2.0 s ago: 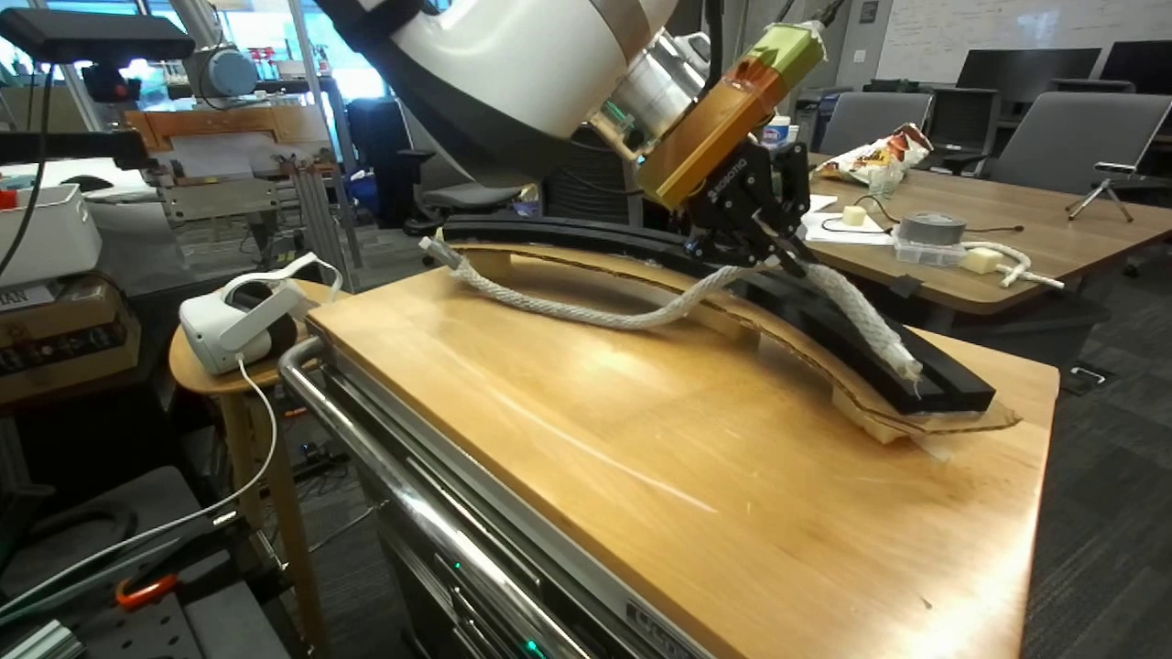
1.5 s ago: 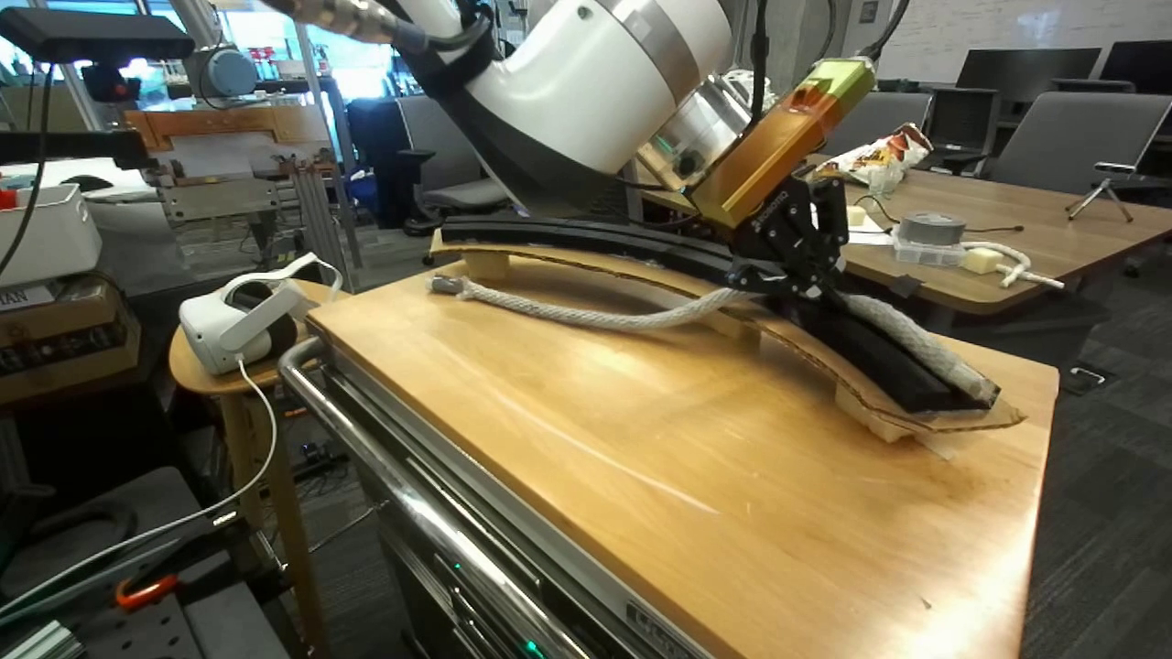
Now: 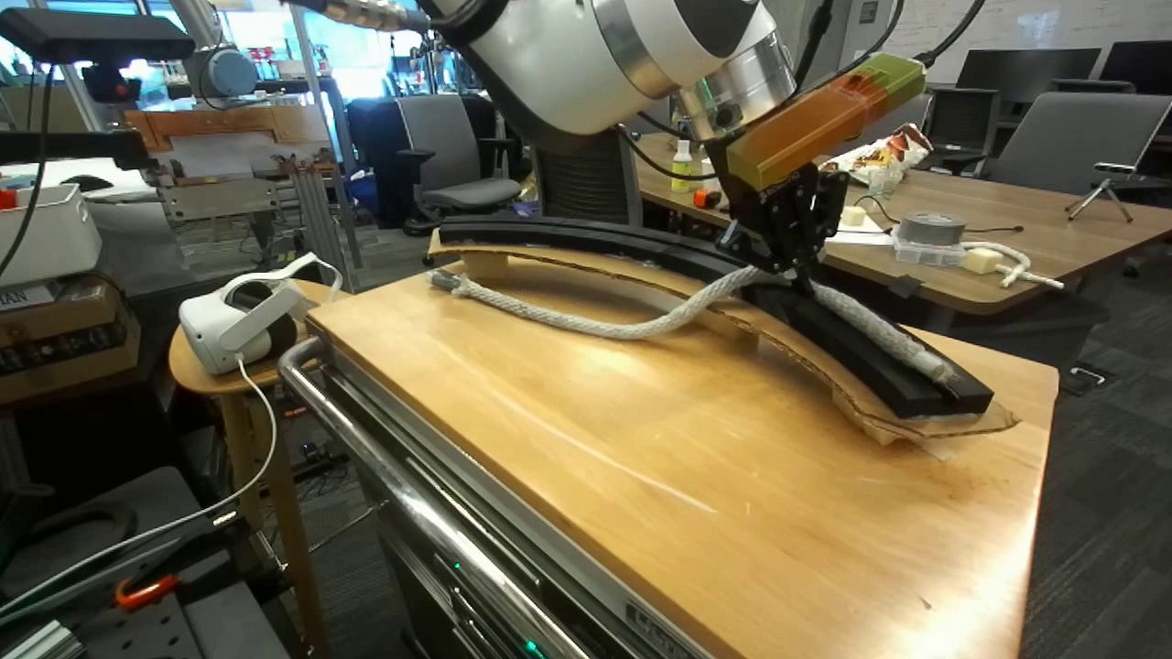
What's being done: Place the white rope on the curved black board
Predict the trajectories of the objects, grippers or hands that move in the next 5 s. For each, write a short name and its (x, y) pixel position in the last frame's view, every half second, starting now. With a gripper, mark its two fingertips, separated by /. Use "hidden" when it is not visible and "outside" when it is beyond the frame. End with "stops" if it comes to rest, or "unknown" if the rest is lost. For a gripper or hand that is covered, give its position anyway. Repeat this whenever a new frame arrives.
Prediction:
gripper: (817, 289)/(808, 294) (849, 260)/(795, 293) (830, 227)/(743, 278) (704, 254)/(609, 291) (676, 263)/(588, 302) (555, 269)/(479, 299) (535, 277)/(460, 305) (528, 282)/(464, 316) (516, 264)/(456, 294) (515, 266)/(459, 295) (528, 267)/(477, 295)

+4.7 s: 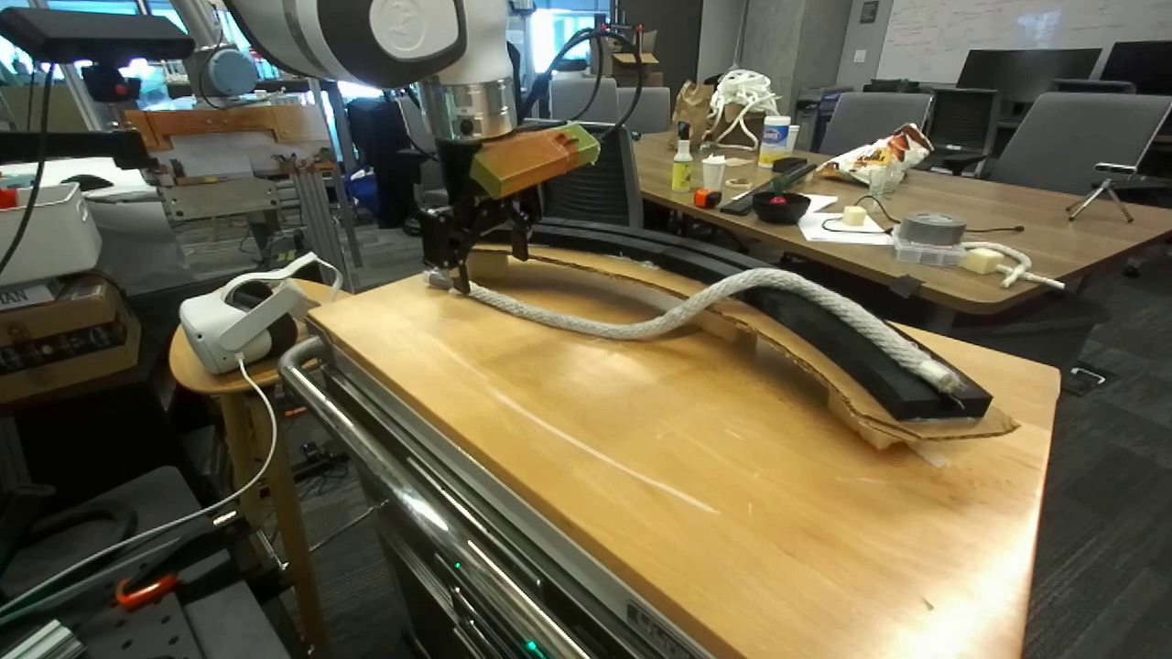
white rope: (703, 302) (703, 302) (703, 302) (703, 302) (704, 301) (705, 298) (707, 294) (707, 286) (714, 280) (724, 279) (730, 273)
gripper: (519, 261)/(465, 290) (531, 274)/(480, 300) (530, 293)/(484, 316) (523, 309)/(500, 320) (518, 313)/(512, 316) (531, 266)/(526, 270) (539, 221)/(535, 226) (543, 194)/(539, 200) (554, 163)/(551, 169) (582, 171)/(581, 176) (607, 123)/(606, 129)

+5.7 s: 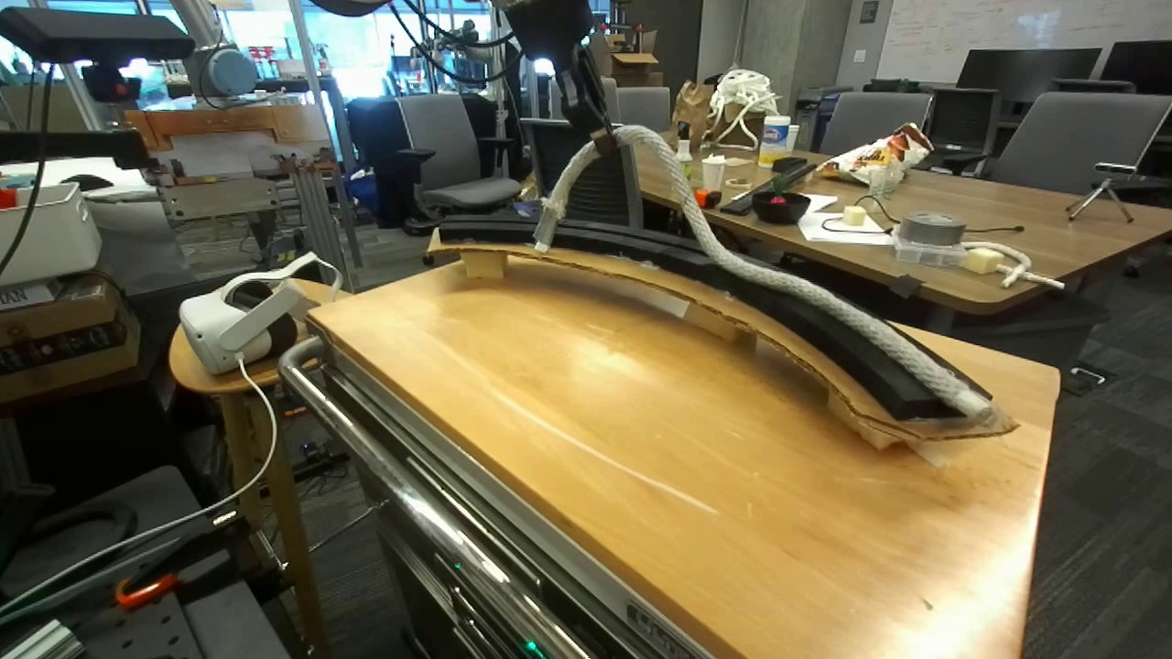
white rope: (738, 265) (733, 265) (729, 264) (726, 262) (722, 260) (755, 271) (749, 269) (728, 264) (710, 265) stops
gripper: (611, 145)/(611, 151) (599, 156)/(599, 161) (592, 161)/(591, 166) (593, 173)/(592, 178) (562, 185)/(559, 190) (596, 216)/(592, 220) (588, 208)/(584, 211) (569, 214)/(565, 217) (548, 221)/(544, 224) (552, 209)/(538, 220) (572, 201)/(566, 209)

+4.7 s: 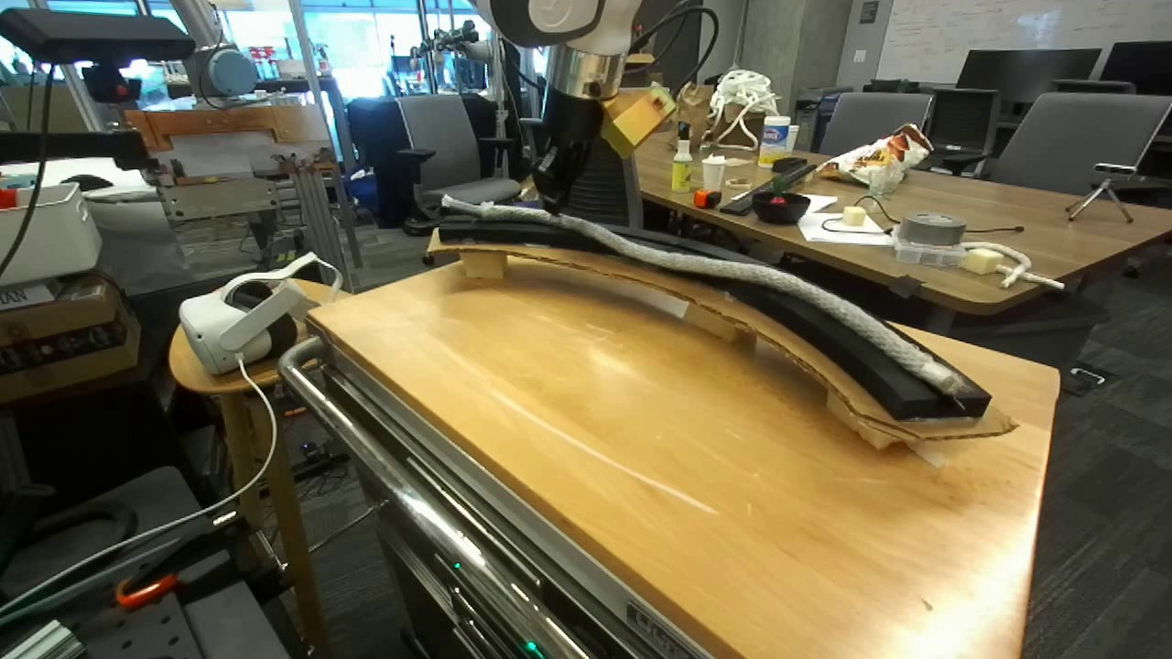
gripper: (561, 205)/(553, 213) (581, 192)/(569, 206) (656, 154)/(627, 186) (680, 164)/(644, 196) (685, 194)/(640, 224) (678, 220)/(634, 246) (662, 249)/(630, 267) (653, 253)/(647, 256) (653, 252)/(647, 256) (653, 240)/(647, 244) (656, 227)/(652, 232)

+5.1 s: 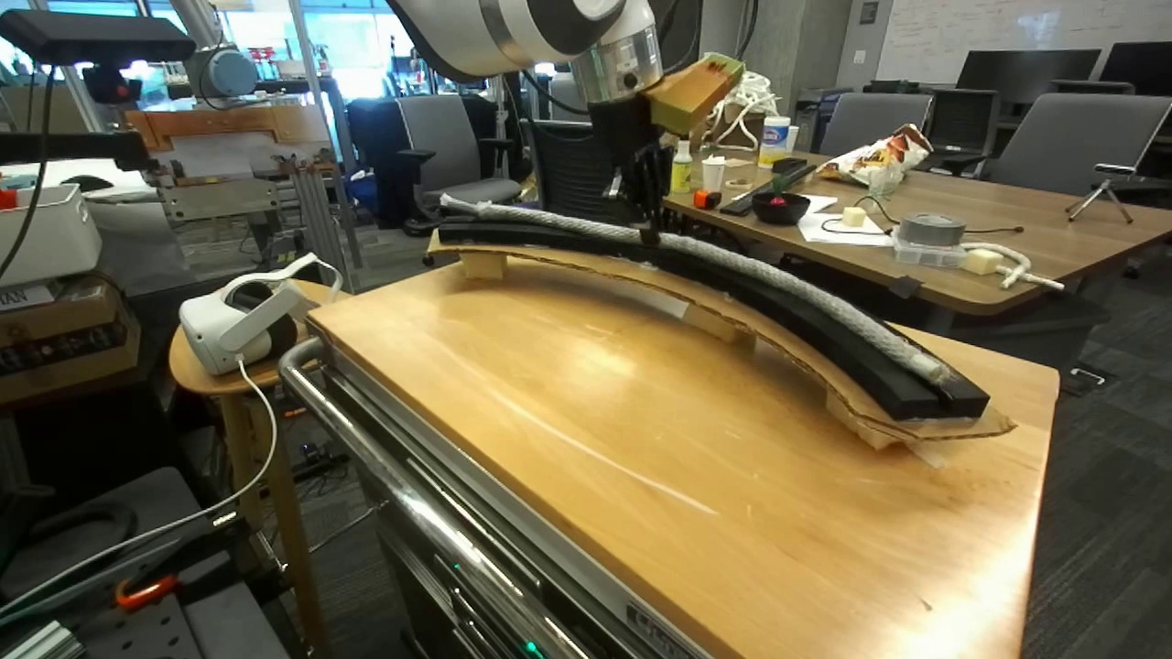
white rope: (705, 253) (715, 256) (729, 258) (732, 260) (727, 258) stops
gripper: (657, 239)/(653, 243) (663, 245)/(660, 249) (679, 245)/(675, 250) (678, 246)/(674, 251) (673, 225)/(655, 248) (592, 188)/(569, 220) (565, 168)/(547, 196) (625, 192)/(607, 214) (590, 193)/(582, 202) (560, 182)/(537, 205) (545, 187)/(520, 210)

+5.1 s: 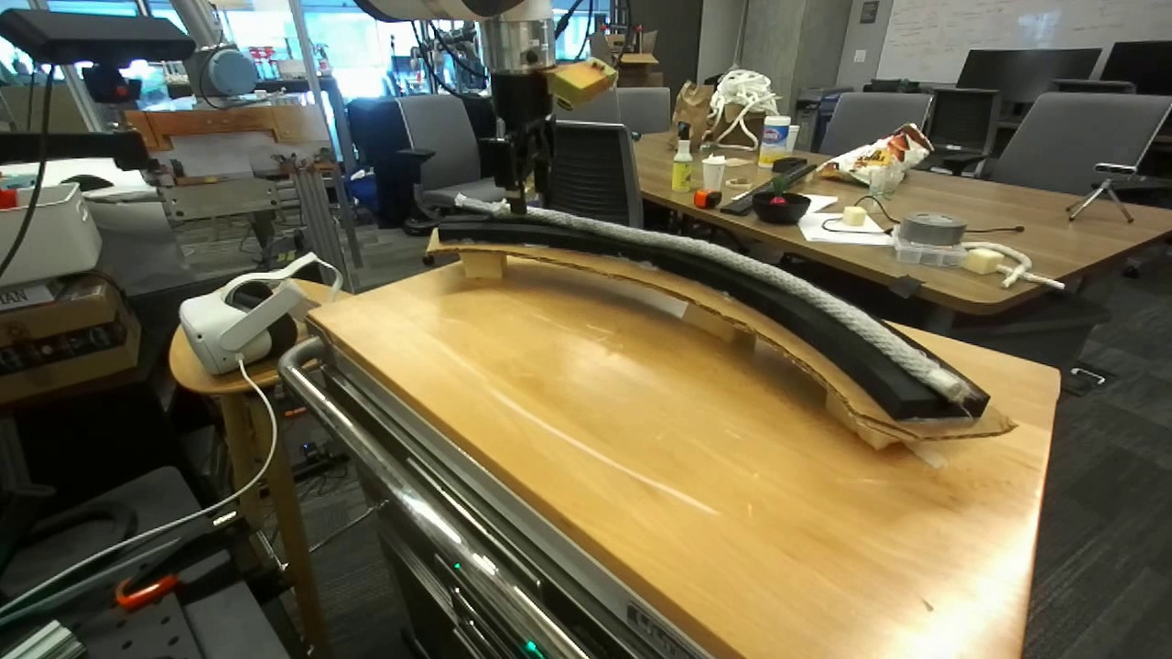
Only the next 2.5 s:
white rope: (721, 256) (720, 255) (709, 251) (686, 244) stops
gripper: (543, 193)/(521, 213) (540, 216)/(530, 224) (535, 221)/(532, 224) (509, 215)/(507, 217) (513, 223)/(512, 225) (524, 214)/(518, 222)

